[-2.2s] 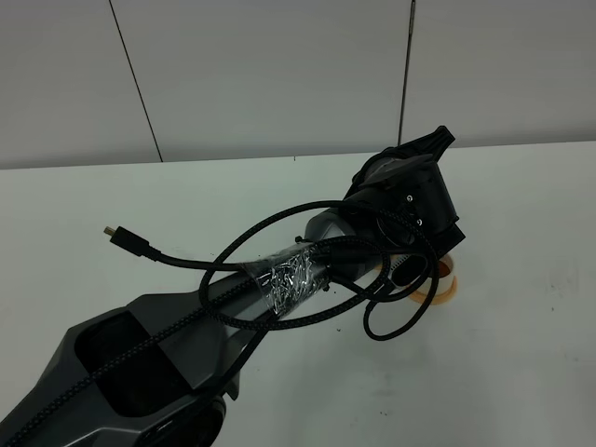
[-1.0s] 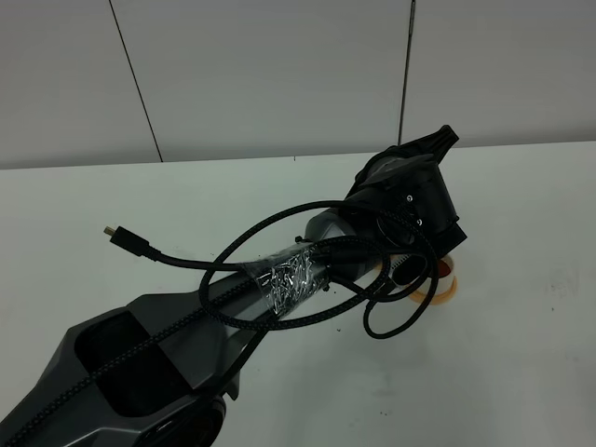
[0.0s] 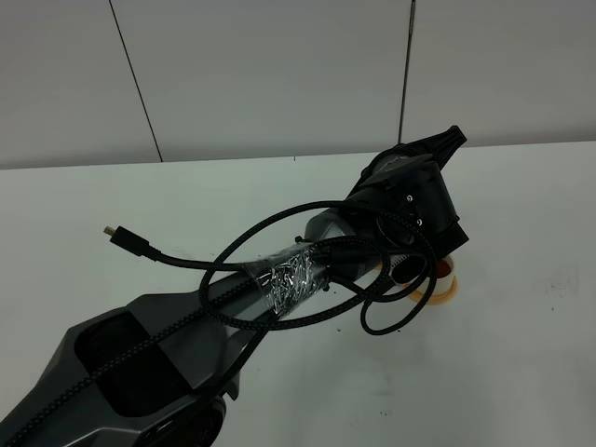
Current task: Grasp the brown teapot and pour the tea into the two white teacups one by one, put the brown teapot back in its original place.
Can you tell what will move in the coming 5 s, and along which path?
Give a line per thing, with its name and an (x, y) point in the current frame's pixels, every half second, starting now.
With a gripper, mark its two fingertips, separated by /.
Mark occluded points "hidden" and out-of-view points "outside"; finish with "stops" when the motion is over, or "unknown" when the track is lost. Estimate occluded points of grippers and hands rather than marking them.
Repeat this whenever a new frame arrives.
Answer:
brown teapot: hidden hidden hidden hidden hidden hidden (385, 203) (349, 196) (327, 190) stops
black robot gripper: (376, 174)/(385, 168) (376, 175)/(385, 169) (376, 176)/(385, 170) (375, 178)/(384, 172) (372, 185)/(379, 178) (365, 198)/(371, 190) (349, 196)/(355, 191) (311, 197)/(319, 196) (289, 193)/(297, 193) (288, 190)/(296, 187) (290, 184)/(297, 179)

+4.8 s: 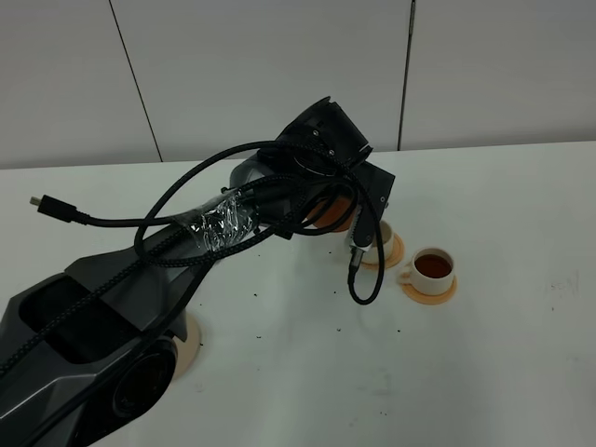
brown teapot: (325, 196) (328, 189) (331, 188) (335, 187) (338, 185) (340, 183) (343, 181) (345, 180) stops
black robot gripper: (288, 189)/(295, 184) (292, 176)/(299, 170) (296, 172)/(303, 165) (303, 170)/(310, 162) (306, 166)/(313, 159) (308, 163)/(316, 155) (312, 159)/(320, 152) (314, 156)/(322, 150) (316, 154)/(324, 148) stops

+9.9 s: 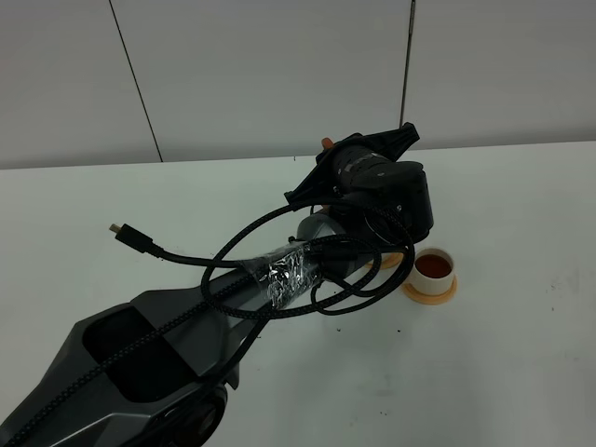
brown teapot: (358, 183) (358, 183) (358, 183) (358, 184) (357, 191) (348, 182) (349, 175) (386, 196) (388, 210) (384, 222) (371, 234)
black robot gripper: (327, 155)/(336, 149) (328, 155)/(337, 149) (328, 155)/(337, 149) (328, 157)/(337, 151) (324, 168)/(332, 161) (312, 163)/(319, 155) (310, 176)/(318, 175) (341, 215)/(350, 220) (343, 232)/(353, 239) (341, 246)/(351, 254) (329, 259)/(340, 267)

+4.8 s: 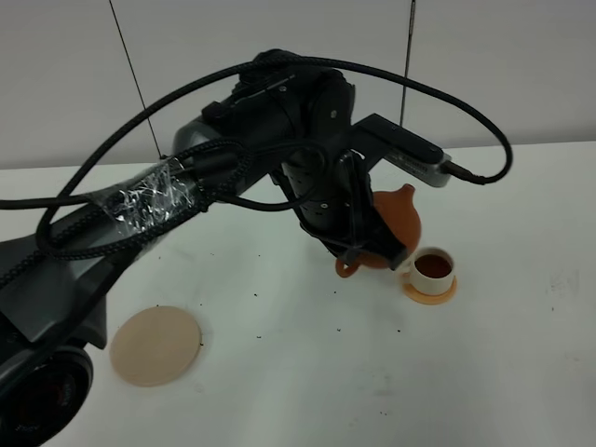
brown teapot: (382, 230) (347, 242) (323, 254) (316, 261) (295, 247) (235, 246) (168, 302) (148, 321) (144, 321) (147, 326) (149, 331)
black robot gripper: (339, 256)/(350, 264) (307, 266)/(318, 273) (284, 276)/(295, 283) (277, 282)/(288, 289) (257, 270)/(269, 276) (199, 275)/(212, 280) (134, 336)/(149, 339) (115, 359)/(130, 361) (112, 359)/(127, 362) (115, 362)/(130, 364) (117, 366)/(132, 369)

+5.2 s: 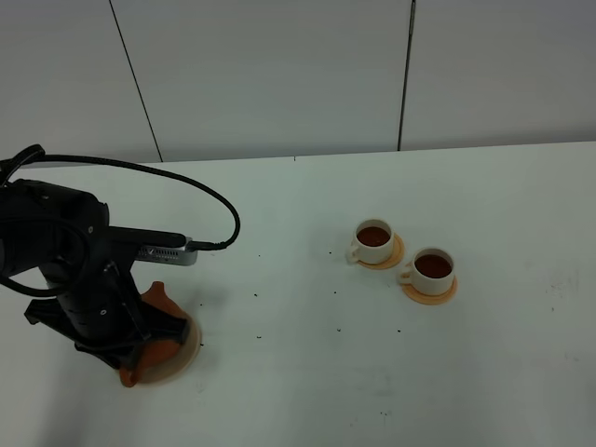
black robot gripper: (116, 369)/(131, 371) (114, 375)/(132, 377) (103, 381)/(134, 386) (73, 378)/(118, 387) outside outside outside outside outside outside outside

